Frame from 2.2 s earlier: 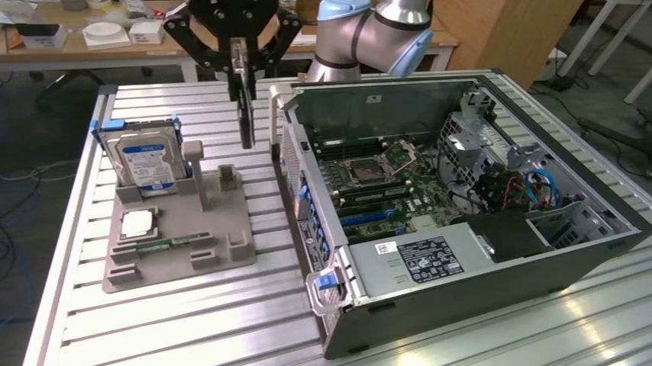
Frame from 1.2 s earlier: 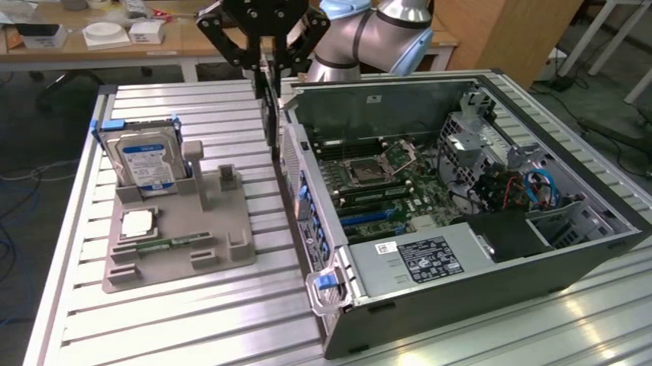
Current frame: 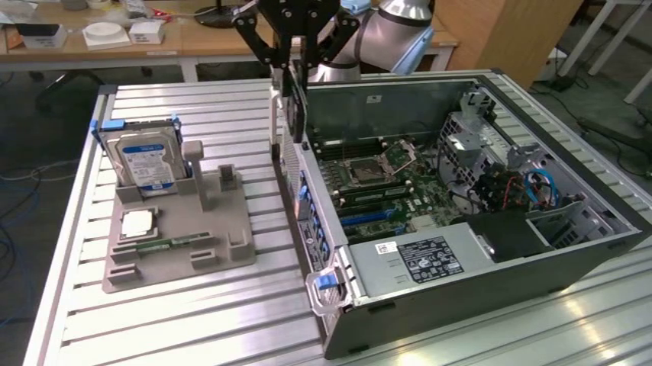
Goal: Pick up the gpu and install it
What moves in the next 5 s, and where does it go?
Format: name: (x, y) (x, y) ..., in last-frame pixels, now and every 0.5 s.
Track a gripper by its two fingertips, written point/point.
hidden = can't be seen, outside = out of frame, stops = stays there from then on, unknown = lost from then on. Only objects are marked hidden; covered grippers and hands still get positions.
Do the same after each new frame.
graphics card: (295, 95) (305, 94) (317, 93) (327, 92) (339, 91) (353, 90) (368, 88) (377, 88) (385, 87) (392, 86) (399, 86)
gripper: (297, 94)/(284, 94) (307, 93)/(294, 93) (317, 92)/(305, 93) (328, 91)/(315, 92) (341, 91)/(328, 91) (355, 89)/(343, 90) (370, 88)/(358, 88) (382, 87)/(371, 88) (391, 87)/(380, 87) (399, 86)/(388, 86) (408, 85)/(397, 86)

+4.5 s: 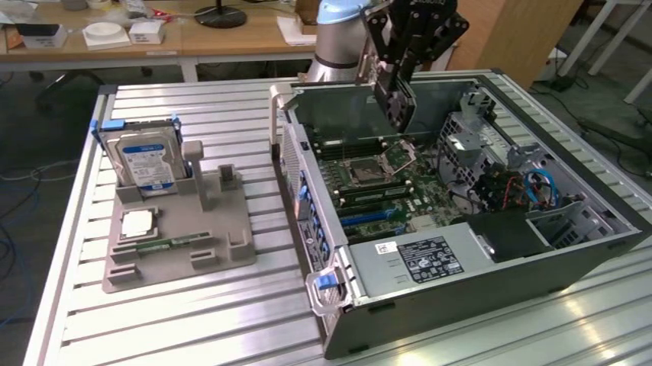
graphics card: (392, 86) (399, 86) (405, 85) (410, 85) stops
gripper: (399, 86)/(388, 86) (408, 85)/(397, 86) (414, 85)/(403, 85) (419, 85)/(408, 85) (425, 85)/(415, 85) stops

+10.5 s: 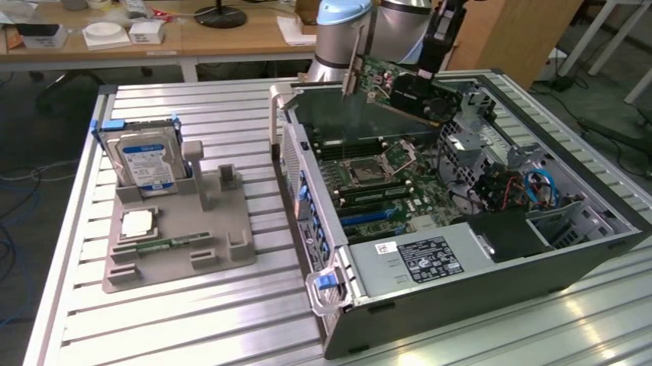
graphics card: (400, 90) (400, 91) (399, 92) (399, 93) (399, 94) (399, 96) (400, 97) (403, 99) (405, 101) stops

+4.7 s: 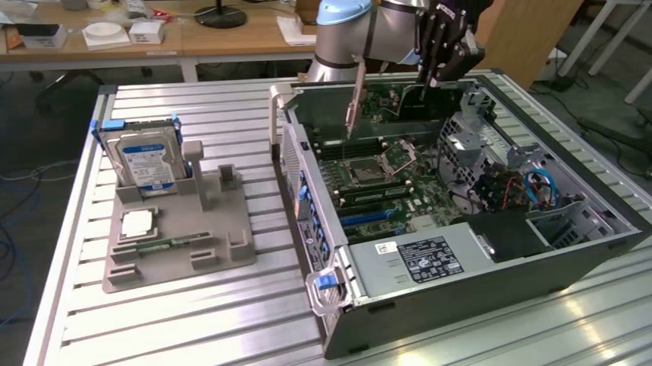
graphics card: (404, 104) (404, 107) (403, 111) (402, 117) (400, 123) (398, 126) (396, 130) (395, 134) (391, 140) (388, 145) (385, 149)
gripper: (422, 91)/(427, 98) (421, 93)/(426, 99) (420, 97)/(425, 104) (418, 103)/(423, 109) (416, 108)/(421, 114) (415, 112)/(420, 118) (413, 115)/(418, 122) (412, 121)/(416, 127) (409, 126)/(414, 132) (407, 132)/(411, 139) (404, 135)/(409, 142)

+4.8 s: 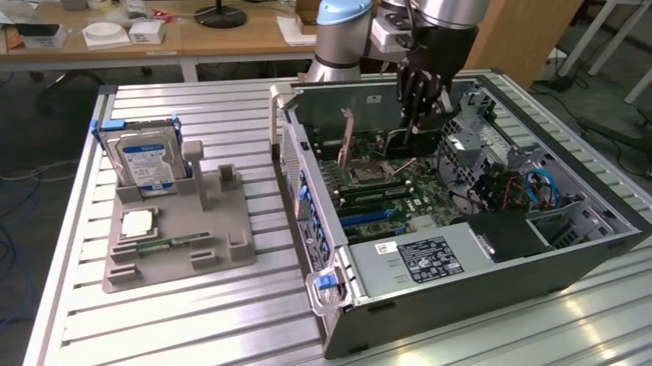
graphics card: (387, 147) (381, 151) (379, 154) (380, 159) (381, 163) (383, 167) (384, 172) (383, 175) (382, 178) (381, 182) (379, 186)
gripper: (406, 133)/(410, 140) (400, 137)/(404, 143) (396, 140)/(400, 147) (397, 146)/(402, 153) (399, 151)/(404, 158) (400, 154)/(405, 161) (400, 157)/(404, 164) (399, 160)/(403, 167) (399, 162)/(403, 170) (400, 166)/(404, 174) (399, 170)/(403, 178)

